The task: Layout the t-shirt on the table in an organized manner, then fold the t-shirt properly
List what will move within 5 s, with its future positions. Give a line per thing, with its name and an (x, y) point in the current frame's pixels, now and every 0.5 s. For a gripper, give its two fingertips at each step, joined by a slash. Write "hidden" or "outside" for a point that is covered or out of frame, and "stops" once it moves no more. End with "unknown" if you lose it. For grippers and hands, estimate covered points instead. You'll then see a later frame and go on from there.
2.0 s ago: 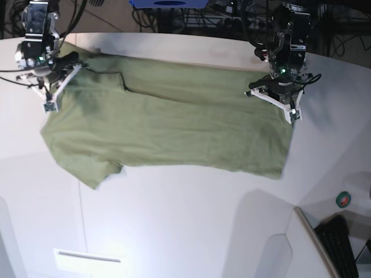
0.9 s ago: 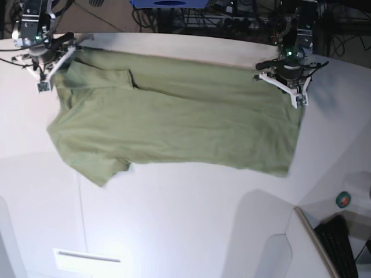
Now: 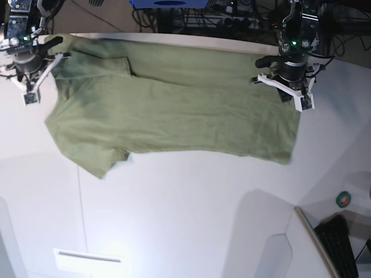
green t-shirt: (170, 101) (170, 101) (170, 101) (170, 101) (170, 104) (171, 106) (172, 108) (172, 108) (172, 108) (172, 110) (174, 114)
robot's left gripper: (284, 98)/(284, 98) (302, 113)/(302, 113) (324, 106)/(306, 115) (323, 114)/(305, 121) (325, 141)/(308, 148) (308, 157)/(291, 162) (296, 159)/(272, 165) (304, 163)/(283, 169) (301, 165)/(274, 172) (288, 163)/(272, 168) (279, 172)/(278, 172)
robot's right gripper: (39, 85)/(39, 85) (52, 173)/(40, 172) (94, 179)/(73, 181) (101, 173)/(80, 174) (91, 174)/(90, 174) (87, 182)/(86, 182) (94, 180)/(93, 180) (92, 180)/(91, 180) (94, 180)/(93, 180) (94, 180)/(93, 180) (93, 186)/(92, 186)

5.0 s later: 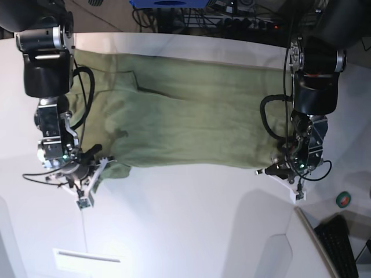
green t-shirt: (174, 114) (174, 118) (173, 115) (171, 105) (167, 96) (166, 91) (165, 89) (165, 86) (165, 84) stops
robot's left gripper: (279, 172)/(278, 172) (277, 168)/(276, 168) (273, 156)/(272, 156) (267, 134)/(266, 134) (267, 119)/(266, 119) (266, 112)/(265, 112) (270, 109)/(269, 108) (269, 105)/(268, 105) stops
robot's right gripper: (93, 186)/(92, 186) (88, 183)/(87, 183) (79, 167)/(78, 167) (75, 145)/(74, 145) (71, 117)/(70, 117) (72, 109)/(71, 109) (73, 103)/(72, 104) (73, 95)/(72, 95) (65, 91)/(64, 92) (76, 85)/(75, 85) (76, 84)/(75, 84)

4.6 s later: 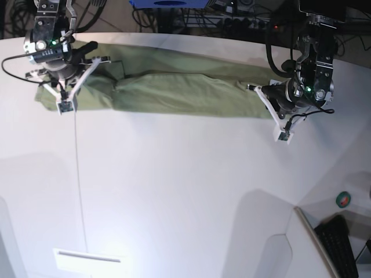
green t-shirt: (165, 82) (166, 82) (166, 81) (166, 81) (168, 80) (169, 79) (170, 79) (169, 83) (163, 106) (161, 112) (161, 112)
robot's left gripper: (269, 105)/(268, 104) (269, 105)/(268, 104) (270, 105)/(269, 105) (271, 105)/(269, 105) (272, 105)/(271, 104) (281, 103)/(279, 102) (286, 105)/(273, 102) (273, 96)/(273, 96) (270, 113)/(270, 113) (266, 129)/(266, 129) (295, 128)/(276, 137)
robot's right gripper: (77, 87)/(76, 87) (77, 81)/(76, 81) (84, 85)/(66, 86) (61, 89)/(61, 89) (69, 80)/(69, 80) (69, 81)/(68, 81) (69, 81)/(68, 81) (67, 90)/(66, 90) (57, 114)/(57, 114) (37, 139)/(37, 139) (39, 127)/(39, 127)

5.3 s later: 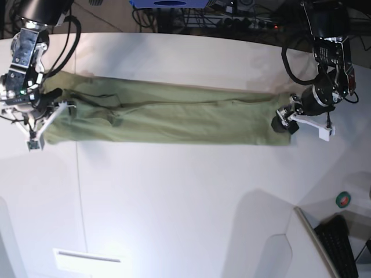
green t-shirt: (161, 112) (161, 114) (161, 116) (151, 115) (140, 113) (133, 112) (132, 111) stops
robot's left gripper: (296, 114)/(276, 128) (292, 118)/(275, 129) (290, 134)/(288, 135) (242, 140)/(240, 140) (178, 127)/(176, 127) (163, 127)/(161, 127) (160, 122)/(158, 122) (160, 118)/(158, 118) (161, 118)/(158, 118) (160, 130)/(138, 129) (210, 133)/(209, 133)
robot's right gripper: (48, 125)/(48, 125) (49, 125)/(49, 125) (50, 120)/(50, 120) (61, 114)/(61, 114) (60, 113)/(60, 113) (60, 113)/(59, 113) (59, 117)/(59, 117) (60, 117)/(60, 117) (60, 117)/(60, 117) (59, 118)/(59, 118) (141, 123)/(141, 123)

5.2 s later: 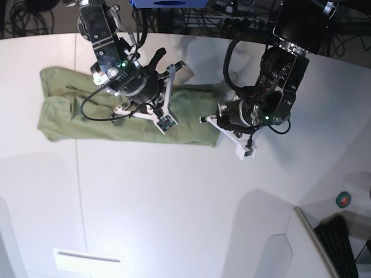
robot's left gripper: (217, 121)/(217, 121) (221, 122)/(221, 122) (202, 113)/(202, 113) (245, 144)/(245, 144) (285, 137)/(285, 137) (252, 135)/(252, 135) (226, 129)/(226, 129) (237, 129)/(237, 129) (264, 137)/(264, 137) (263, 135)/(263, 135) (263, 127)/(263, 127)
robot's right gripper: (166, 109)/(166, 109) (153, 111)/(153, 111) (130, 128)/(130, 128) (40, 132)/(28, 128) (56, 114)/(45, 103) (65, 113)/(54, 102) (70, 108)/(65, 103) (41, 121)/(35, 116) (75, 123)/(75, 123) (80, 110)/(80, 110) (83, 110)/(83, 110)

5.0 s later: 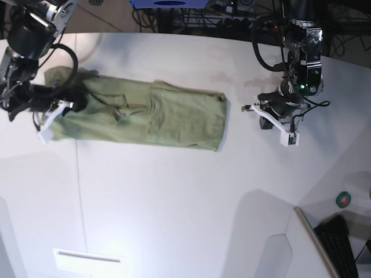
green t-shirt: (133, 112) (133, 112) (133, 112) (132, 112) (126, 118) (126, 130) (144, 136) (152, 137) (157, 136) stops
robot's left gripper: (263, 127)/(263, 127) (266, 129)/(266, 129) (253, 127)/(253, 127) (232, 123)/(231, 123) (202, 122)/(202, 122) (200, 129)/(200, 129) (199, 137)/(199, 137) stops
robot's right gripper: (83, 110)/(83, 110) (49, 121)/(35, 115) (61, 112)/(47, 104) (71, 111)/(60, 105) (59, 115)/(58, 114) (63, 150)/(61, 150) (121, 150)/(119, 150) (149, 151)/(147, 150) (166, 149)/(164, 148) (174, 139)/(172, 139) (172, 145)/(170, 145)

